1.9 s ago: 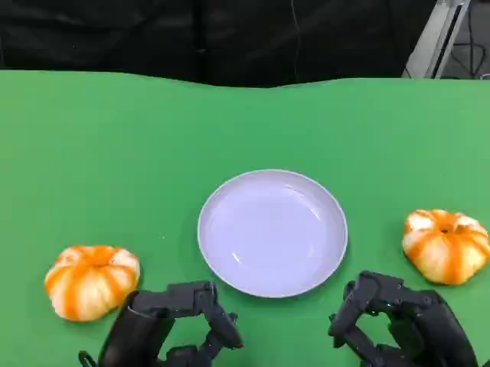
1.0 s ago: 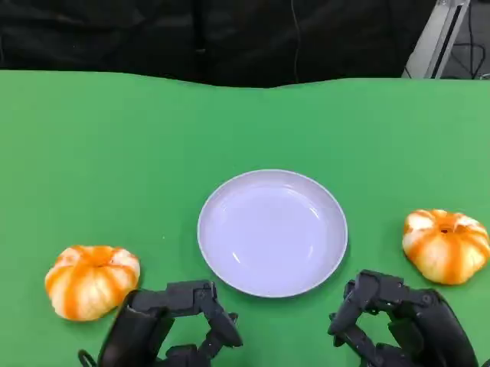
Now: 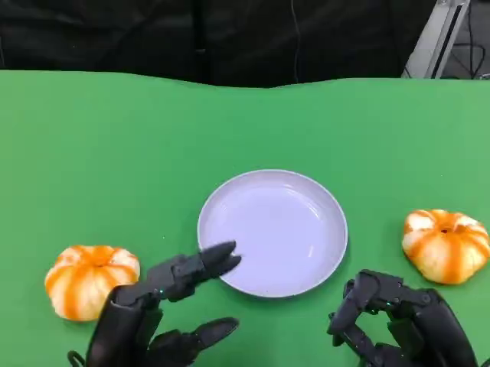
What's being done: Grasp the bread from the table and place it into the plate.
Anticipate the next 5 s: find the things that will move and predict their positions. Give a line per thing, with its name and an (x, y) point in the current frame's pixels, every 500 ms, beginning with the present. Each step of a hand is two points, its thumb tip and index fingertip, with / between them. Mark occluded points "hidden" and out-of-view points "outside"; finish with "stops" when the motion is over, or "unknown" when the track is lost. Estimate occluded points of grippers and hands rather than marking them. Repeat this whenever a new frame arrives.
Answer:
left robot hand: (237, 323)/(234, 244) (210, 320)/(201, 211) (182, 307)/(174, 197) (132, 310)/(125, 214) (122, 333)/(116, 241) (129, 333)/(124, 244) (120, 319)/(114, 235) (113, 314)/(108, 233) (113, 318)/(108, 238) (116, 320)/(111, 241) (121, 322)/(118, 245)

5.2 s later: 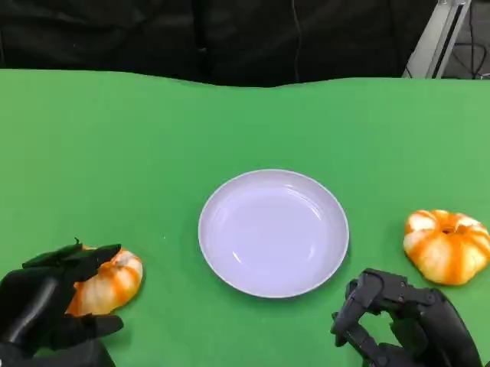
orange and white bread bun: (96, 282) (96, 283) (94, 283) (92, 281) (103, 271) (117, 248) (169, 231) (221, 214) (244, 215) (267, 226) (271, 236)
left robot hand: (122, 323)/(120, 246) (112, 320)/(123, 254) (108, 315)/(122, 263) (110, 313)/(113, 275) (123, 305)/(121, 278) (137, 287)/(133, 265) (185, 272)/(184, 251) (234, 258)/(235, 236) (253, 252)/(255, 229) (274, 261)/(281, 237) (273, 269)/(295, 242)
right robot hand: (335, 314)/(333, 332) (334, 314)/(332, 331) (334, 313)/(332, 331) (332, 312)/(332, 330) (330, 309)/(328, 326) (329, 310)/(327, 326) (326, 310)/(324, 326) (324, 310)/(321, 326) (319, 312)/(315, 329) (314, 314)/(310, 333) (307, 315)/(305, 335)

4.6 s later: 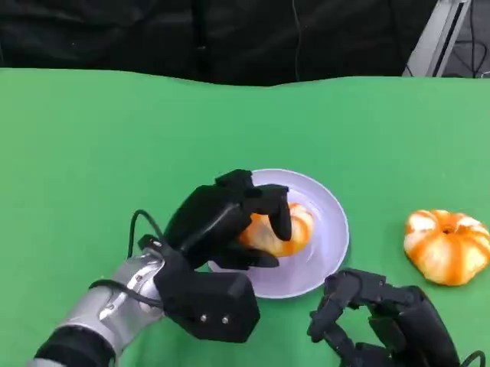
orange and white bread bun: (271, 228) (270, 239) (271, 246) (271, 253) stops
left robot hand: (278, 262)/(286, 239) (272, 271)/(297, 242) (275, 264)/(300, 218) (279, 254)/(302, 187) (244, 207)/(256, 137) (200, 213)/(207, 133) (185, 278)/(190, 194) (209, 329)/(214, 244) (233, 339)/(240, 270) (211, 317)/(234, 302) (204, 308)/(229, 321)
right robot hand: (312, 314)/(309, 333) (305, 316)/(304, 335) (303, 317)/(302, 337) (301, 318)/(300, 339) (302, 317)/(301, 338) (306, 315)/(305, 337) (316, 308)/(313, 330) (322, 304)/(320, 323) (326, 300)/(323, 320) (327, 300)/(325, 320) (330, 301)/(328, 320)

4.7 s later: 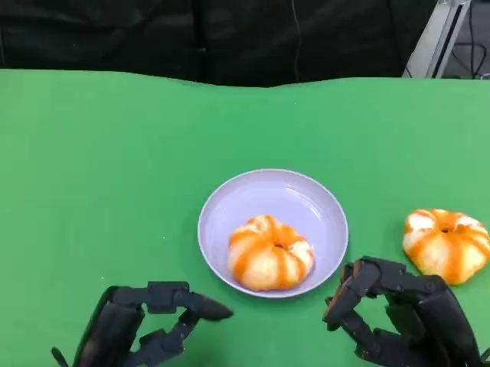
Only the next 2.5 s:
left robot hand: (202, 307)/(232, 314) (206, 308)/(227, 326) (210, 309)/(222, 337) (211, 309)/(220, 340) (211, 306)/(219, 336) (209, 304)/(217, 335)
right robot hand: (328, 300)/(325, 320) (331, 302)/(329, 321) (335, 304)/(332, 322) stops

